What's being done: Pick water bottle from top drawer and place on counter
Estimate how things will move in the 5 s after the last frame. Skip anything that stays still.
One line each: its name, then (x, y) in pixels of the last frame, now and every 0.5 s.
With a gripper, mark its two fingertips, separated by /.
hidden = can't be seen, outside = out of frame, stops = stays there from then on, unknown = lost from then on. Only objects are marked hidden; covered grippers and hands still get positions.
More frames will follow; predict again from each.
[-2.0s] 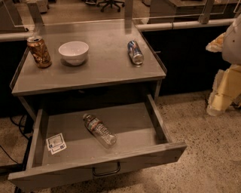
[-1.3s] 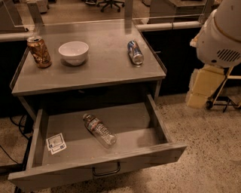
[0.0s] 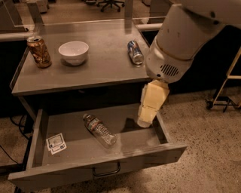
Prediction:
robot gripper with yellow fingers: (143, 124)/(148, 65) (137, 126)/(144, 69) (117, 130)/(127, 79) (112, 133)/(123, 84) (109, 138)/(122, 90) (99, 147)/(117, 100) (94, 150)/(114, 105) (87, 148)/(112, 105) (78, 139)/(107, 101) (78, 137)/(110, 102) (79, 136)/(112, 105)

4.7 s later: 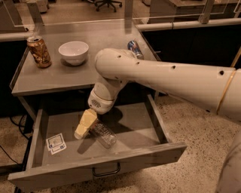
clear plastic water bottle: (100, 130) (100, 130) (100, 130) (100, 130) (100, 130) (100, 130) (100, 131) (99, 131) (99, 131) (103, 132) (107, 130)
robot gripper with yellow fingers: (78, 136)/(110, 103) (80, 136)/(112, 106) (82, 135)/(115, 110) (83, 135)/(116, 113) (84, 136)/(115, 116) (85, 138)/(115, 120) (89, 137)/(110, 125) (94, 136)/(106, 129) (95, 136)/(105, 129) (98, 136)/(109, 129) (101, 134)/(112, 127)

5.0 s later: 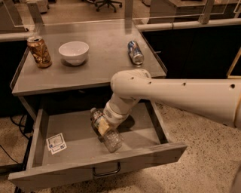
clear plastic water bottle: (107, 130) (111, 125) (114, 119) (119, 117) (122, 114) (125, 110) (127, 107) (129, 104) (129, 99) (130, 93) (131, 85)
robot gripper with yellow fingers: (101, 134)/(112, 127) (104, 129)/(116, 123) (108, 125)/(119, 119) (112, 122)/(124, 117) (115, 118)/(128, 115) (118, 115)/(130, 112) (120, 112)/(133, 109) (121, 109)/(135, 106) (122, 104)/(136, 101) (123, 98)/(137, 95) (124, 90)/(137, 88)

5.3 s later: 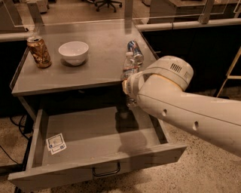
clear plastic water bottle: (131, 81) (135, 72) (139, 64) (138, 56) (137, 48) (133, 36) (131, 29) (123, 33) (115, 38) (116, 39) (115, 42)
robot gripper with yellow fingers: (124, 86)/(138, 84) (127, 77)/(142, 76) (131, 68)/(146, 67) (129, 61)/(146, 60) (128, 55)/(145, 53) (125, 43)/(142, 42) (122, 37)/(139, 35) (115, 40)/(132, 37) (108, 44)/(124, 39) (109, 45)/(126, 40) (108, 47)/(124, 43)

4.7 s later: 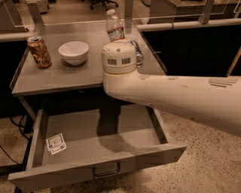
clear plastic water bottle: (117, 40) (114, 43) (110, 41) (109, 40) (108, 41) (108, 43) (110, 45) (112, 47) (113, 48) stops
robot gripper with yellow fingers: (110, 45)/(127, 41) (107, 47)/(123, 44) (104, 46)/(119, 42) (102, 45)/(118, 42) (101, 46)/(116, 43) (100, 47)/(116, 45) (102, 49)/(118, 47) (104, 51)/(120, 50) (105, 52)/(120, 51) stops

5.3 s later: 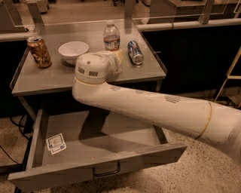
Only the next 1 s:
robot gripper with yellow fingers: (105, 53)/(121, 52) (101, 53)/(124, 53) (90, 54)/(134, 54)

